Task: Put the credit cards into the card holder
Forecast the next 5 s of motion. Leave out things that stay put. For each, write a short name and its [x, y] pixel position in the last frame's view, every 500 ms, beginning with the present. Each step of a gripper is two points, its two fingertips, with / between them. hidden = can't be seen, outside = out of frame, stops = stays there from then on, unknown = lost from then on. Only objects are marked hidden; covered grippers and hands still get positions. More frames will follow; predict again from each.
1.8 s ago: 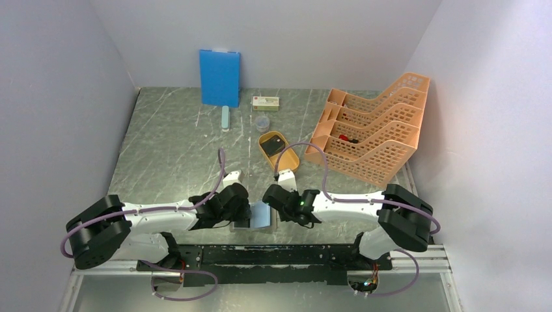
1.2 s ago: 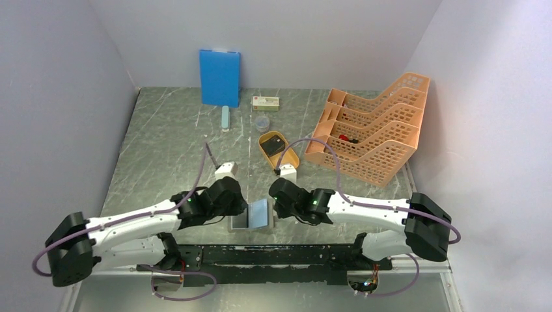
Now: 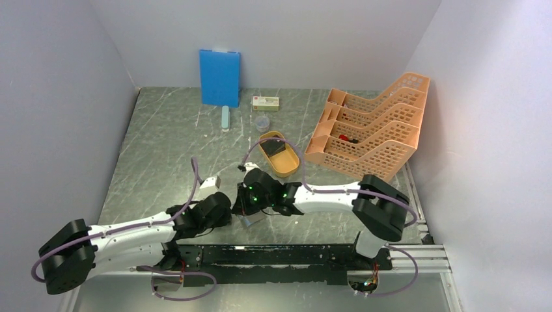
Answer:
robot's left gripper: [230, 214]/[230, 214] [220, 213]/[220, 213] [215, 211]/[216, 210] [215, 204]/[218, 203] [234, 200]/[238, 199] [235, 204]/[238, 203] [236, 203]/[239, 202] [237, 202]/[240, 202] stops
robot's right gripper: [234, 210]/[234, 210] [221, 210]/[232, 207] [220, 200]/[240, 190] [253, 205]/[258, 203] [245, 212]/[250, 209] [242, 213]/[249, 210] [247, 213]/[262, 209] [254, 210]/[268, 212] [250, 208]/[260, 211] [253, 212]/[259, 215] [252, 214]/[253, 214]

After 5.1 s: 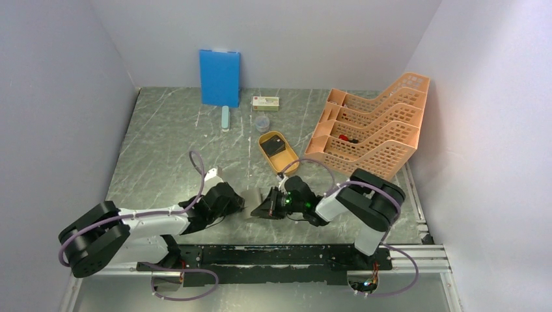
grey card holder: [253, 203] [253, 152] [262, 134] [264, 134] [263, 136] [264, 137] [262, 137] [242, 139] [230, 155] [228, 163] [227, 167]
robot's left gripper: [241, 201]/[243, 200] [215, 158]/[234, 151] [220, 133]/[240, 132] [247, 132]/[266, 133] [242, 141]/[258, 139] [248, 135]/[256, 134] [254, 133]/[255, 133] [228, 131]/[229, 131] [221, 150]/[222, 151] [219, 156]/[220, 157] [218, 160]/[218, 161]
robot's right gripper: [253, 214]/[253, 214] [255, 161]/[256, 161] [275, 136]/[276, 135] [272, 141]/[274, 140] [273, 143]/[275, 142] [275, 143]/[276, 142] [272, 149]/[279, 144] [261, 162]/[287, 137] [253, 155]/[266, 137] [247, 158]/[254, 146] [242, 155]/[247, 146]

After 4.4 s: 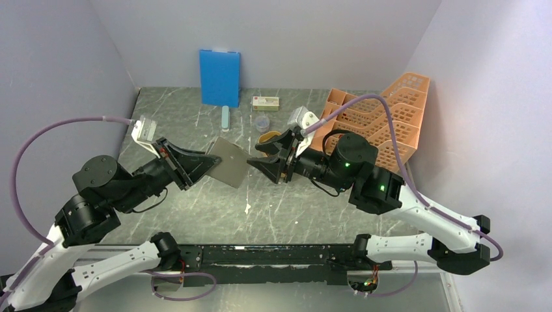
robot's right gripper: [248, 158]/[255, 146] [242, 156]/[248, 145] [243, 150]/[244, 150] [241, 151]/[241, 150] [236, 154]/[236, 154] [235, 157]/[235, 157] [235, 157]/[235, 157] [235, 158]/[235, 158] [234, 158]/[234, 158] [232, 156]/[232, 156] [233, 151]/[233, 150]

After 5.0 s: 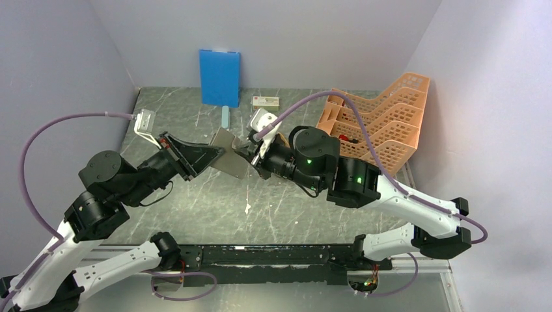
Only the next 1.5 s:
grey card holder: [229, 153] [230, 149] [239, 172] [249, 199]
robot's left gripper: [225, 149]/[225, 149] [227, 147]/[228, 147] [225, 154]/[225, 155] [246, 191]/[247, 191]
robot's right gripper: [234, 150]/[234, 150] [234, 149]/[234, 149] [227, 184]/[236, 159] [248, 189]/[266, 163]

